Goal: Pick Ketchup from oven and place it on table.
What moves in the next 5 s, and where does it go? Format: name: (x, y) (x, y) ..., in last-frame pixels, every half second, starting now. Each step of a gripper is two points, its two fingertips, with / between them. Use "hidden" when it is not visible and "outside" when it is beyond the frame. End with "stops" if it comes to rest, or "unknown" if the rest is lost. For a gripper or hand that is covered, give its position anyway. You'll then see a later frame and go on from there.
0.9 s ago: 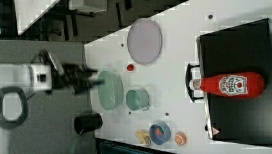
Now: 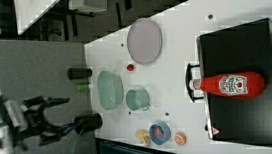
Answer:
red plush ketchup bottle: (232, 85) (232, 85) (229, 85) (222, 84) (203, 81) (178, 77) (155, 73) (154, 81) (152, 88) (152, 93) (157, 92)
black robot gripper: (70, 100)/(82, 122) (137, 81)/(147, 109) (189, 70)/(196, 101) (217, 70)/(221, 99) (210, 67)/(213, 93) (184, 62)/(186, 85) (160, 58)/(162, 78) (156, 67)/(161, 84) (153, 76)/(160, 89) (148, 80)/(156, 91) (133, 67)/(143, 80)

